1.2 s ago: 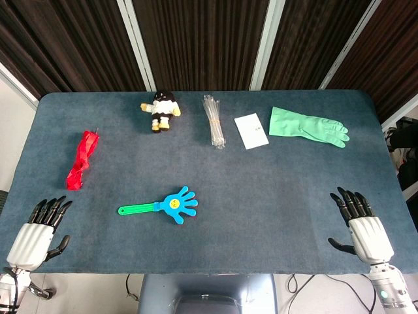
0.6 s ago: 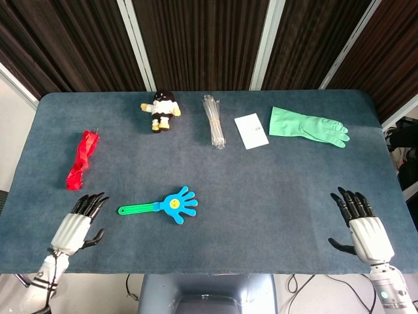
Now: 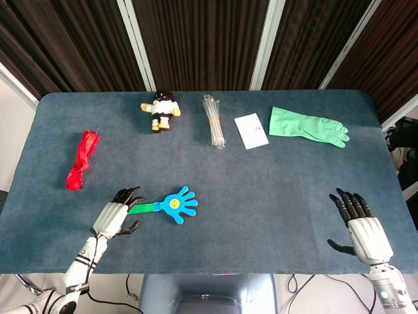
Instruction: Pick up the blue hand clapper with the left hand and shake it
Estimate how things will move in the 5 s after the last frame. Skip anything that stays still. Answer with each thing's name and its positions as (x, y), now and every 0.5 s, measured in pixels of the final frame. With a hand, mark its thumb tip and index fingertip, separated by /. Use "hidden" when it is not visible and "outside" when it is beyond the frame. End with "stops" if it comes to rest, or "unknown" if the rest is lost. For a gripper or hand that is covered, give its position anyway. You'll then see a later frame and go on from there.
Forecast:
blue hand clapper with green handle: (163, 206) (163, 206) (163, 206) (162, 207) (161, 204) (161, 202) (159, 198) (151, 189) (137, 185) (166, 212) (159, 197)
left robot hand: (138, 221)/(145, 199) (149, 218)/(155, 199) (153, 215)/(157, 202) (153, 215)/(157, 202) (152, 211)/(155, 198) (151, 209)/(153, 198) (150, 208)/(152, 197) (144, 202)/(145, 190) (131, 199)/(132, 185) (156, 221)/(160, 208) (149, 208)/(154, 194)

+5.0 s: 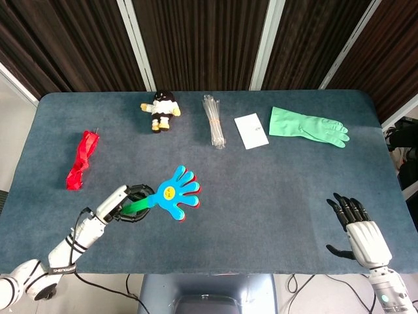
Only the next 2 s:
blue hand clapper with green handle: (159, 197) (169, 211) (162, 202) (159, 202) (158, 202)
left robot hand: (149, 208)/(154, 194) (157, 219)/(162, 207) (150, 210)/(157, 192) (145, 208)/(154, 180) (135, 201)/(146, 173)

